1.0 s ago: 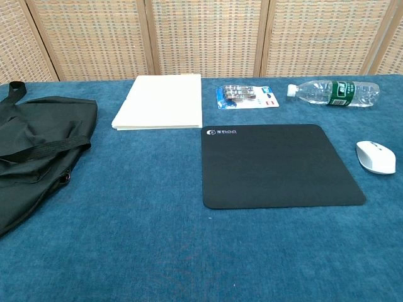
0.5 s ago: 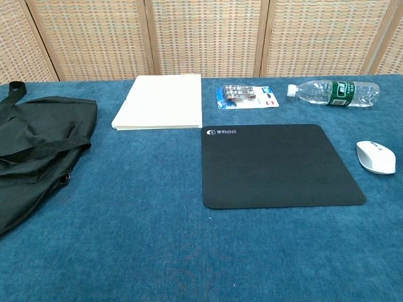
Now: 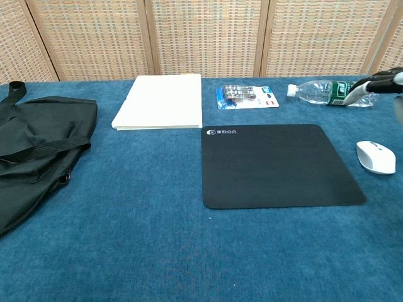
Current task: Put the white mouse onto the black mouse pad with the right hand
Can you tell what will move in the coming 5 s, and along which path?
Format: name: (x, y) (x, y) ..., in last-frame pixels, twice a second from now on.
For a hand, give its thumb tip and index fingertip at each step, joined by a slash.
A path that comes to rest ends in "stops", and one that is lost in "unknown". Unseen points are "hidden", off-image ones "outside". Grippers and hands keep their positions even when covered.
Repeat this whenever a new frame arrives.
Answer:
white computer mouse: (376, 157) (376, 157) (376, 157) (392, 163) (401, 171) (402, 172) (402, 172) (402, 172) (390, 164) (313, 143) (263, 154)
five-fingered robot hand: (398, 101)/(345, 103) (365, 127)/(336, 132) (365, 135)/(338, 142) (388, 136)/(372, 149) (401, 142)/(386, 145) (402, 144)/(373, 137) (402, 157)/(372, 149) (402, 169)/(384, 166) (402, 167)/(368, 158) (331, 155)/(290, 142) (280, 161)/(239, 159)

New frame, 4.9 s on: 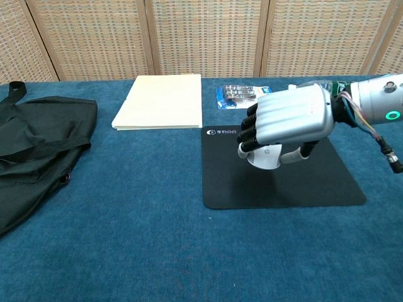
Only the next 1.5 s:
white computer mouse: (264, 152) (258, 164) stops
five-fingered robot hand: (281, 160)/(242, 156) (275, 168)/(225, 171) (293, 158)/(231, 153) (382, 84)/(343, 74)

